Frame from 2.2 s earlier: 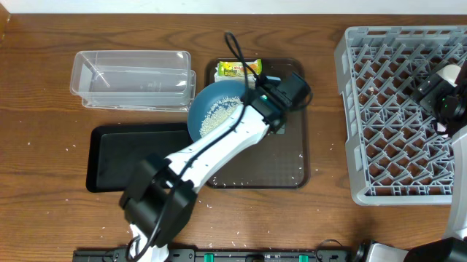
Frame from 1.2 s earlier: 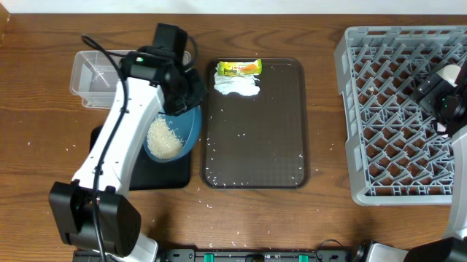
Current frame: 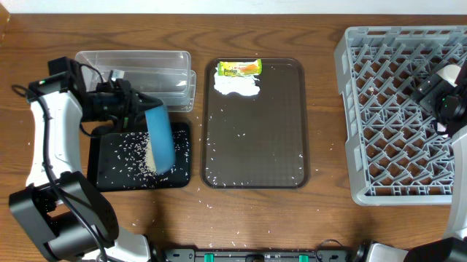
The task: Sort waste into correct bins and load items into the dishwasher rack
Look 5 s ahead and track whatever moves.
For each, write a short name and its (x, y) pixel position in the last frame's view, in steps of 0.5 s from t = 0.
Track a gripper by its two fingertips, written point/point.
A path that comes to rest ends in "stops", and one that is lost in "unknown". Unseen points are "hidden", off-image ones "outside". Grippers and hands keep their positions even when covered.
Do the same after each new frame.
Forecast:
blue bowl: (159, 138) (146, 133) (141, 134) (138, 135) (158, 123) (205, 108) (236, 115) (239, 119) (242, 123) (244, 124) (245, 125)
left gripper: (157, 107)/(163, 103) (134, 103)/(140, 98) (124, 107)/(129, 101) (116, 111)/(121, 104) (147, 106)/(154, 101) (217, 108)/(224, 106) (259, 126)/(265, 129) (263, 131)/(269, 135) (267, 137)/(274, 142) (208, 127)/(218, 125) (149, 117)/(162, 107)
right gripper: (416, 96)/(432, 79) (416, 96)/(432, 79) (416, 96)/(432, 79) (416, 96)/(432, 79) (416, 96)/(432, 79) (416, 96)/(432, 79) (416, 96)/(432, 79) (416, 96)/(432, 79) (416, 96)/(432, 79) (355, 107)/(362, 87) (294, 117)/(293, 96)

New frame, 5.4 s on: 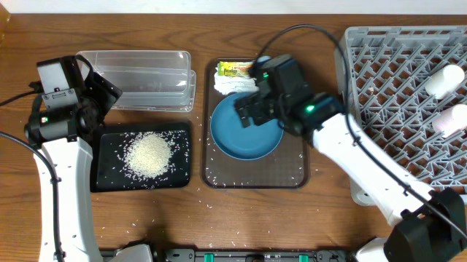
blue bowl: (247, 126) (247, 126) (247, 126) (248, 126) (249, 126) (264, 108) (288, 79) (312, 53) (335, 43) (357, 33) (372, 36)
right gripper: (246, 126)/(237, 103) (223, 146)/(209, 126) (220, 146)/(207, 132) (224, 147)/(212, 139) (228, 150)/(218, 146) (239, 128)/(232, 125) (259, 94)/(254, 90) (283, 64)/(278, 59) (319, 46)/(313, 42) (355, 29)/(349, 25) (376, 30)/(371, 25)

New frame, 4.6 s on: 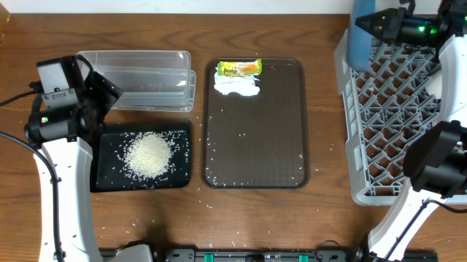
blue bowl: (361, 31) (373, 38) (380, 49) (386, 58) (392, 66) (397, 74) stops
left gripper: (102, 109)/(117, 93) (102, 109)/(117, 93) (102, 109)/(117, 93) (102, 109)/(117, 93) (102, 109)/(117, 93) (102, 109)/(117, 93) (102, 109)/(117, 93) (119, 106)/(131, 87) (204, 90)/(201, 58) (236, 69)/(238, 36) (242, 68)/(243, 42)
right gripper: (362, 25)/(356, 21) (379, 31)/(374, 26) (393, 37)/(388, 32) (400, 39)/(393, 32) (407, 42)/(399, 32) (399, 42)/(388, 29) (374, 38)/(372, 19) (391, 38)/(402, 13) (403, 39)/(419, 17) stops

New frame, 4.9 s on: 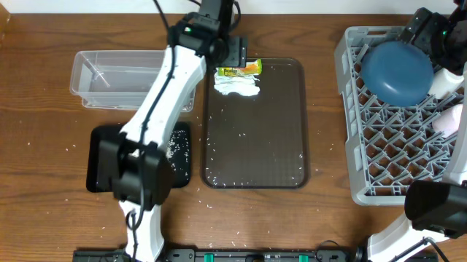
left gripper: (242, 66)/(242, 39) (242, 74)/(248, 54) (240, 84)/(248, 65) (240, 88)/(248, 72) (240, 89)/(248, 76) (240, 89)/(246, 80) (237, 92)/(246, 81) (236, 91)/(248, 77) (236, 86)/(252, 72) (237, 86)/(250, 75) (238, 88)/(246, 80)

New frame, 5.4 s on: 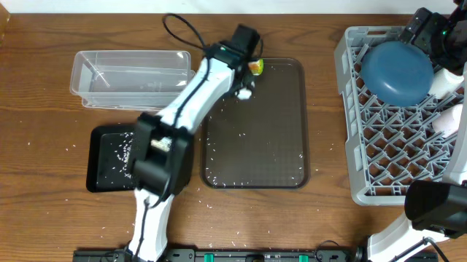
crumpled white napkin: (236, 85) (190, 62) (142, 80) (131, 87) stops
left gripper: (239, 89)/(244, 84) (194, 63)/(199, 60) (141, 64)/(154, 50) (167, 68)/(184, 53) (209, 72)/(228, 58) (235, 77)/(255, 63) (236, 82)/(254, 67) (238, 83)/(255, 67) (240, 82)/(253, 69) (241, 79)/(250, 70) (238, 78)/(249, 68)

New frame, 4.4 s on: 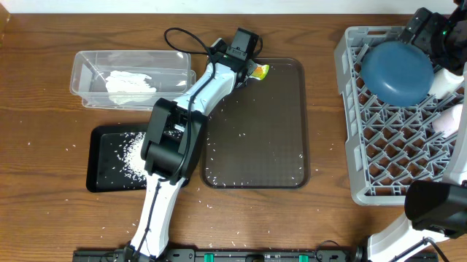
left gripper: (241, 79)/(251, 70) (239, 78)/(248, 70) (236, 76)/(253, 62) (235, 72)/(256, 57) (236, 72)/(256, 59) (236, 74)/(255, 61) (238, 76)/(254, 65) (239, 81)/(250, 72) (239, 82)/(249, 74) (236, 73)/(256, 59) (238, 75)/(256, 63)

